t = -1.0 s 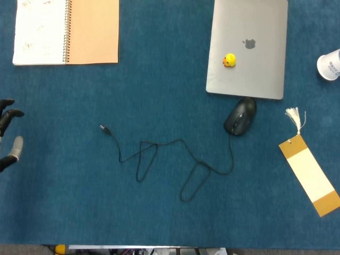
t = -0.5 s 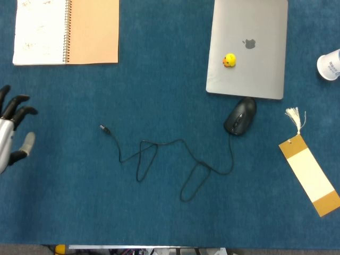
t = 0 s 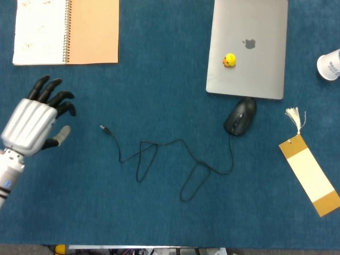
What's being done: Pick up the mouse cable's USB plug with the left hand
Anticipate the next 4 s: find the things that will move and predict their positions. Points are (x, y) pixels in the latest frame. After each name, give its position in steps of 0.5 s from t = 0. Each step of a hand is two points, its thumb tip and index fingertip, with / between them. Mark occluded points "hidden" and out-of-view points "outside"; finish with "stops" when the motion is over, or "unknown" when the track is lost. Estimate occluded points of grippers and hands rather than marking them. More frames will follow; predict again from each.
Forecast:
mouse cable's black USB plug: (105, 129) (105, 129) (105, 129) (105, 129) (105, 129) (105, 131) (106, 131) (120, 122) (135, 115)
five-fingered robot hand: (69, 127)/(74, 115) (86, 130)/(92, 120) (100, 134)/(107, 125) (105, 134)/(111, 124) (103, 133)/(109, 125) (104, 134)/(107, 129) (107, 133)/(108, 130) (123, 124)/(123, 121) (137, 118)/(137, 114)

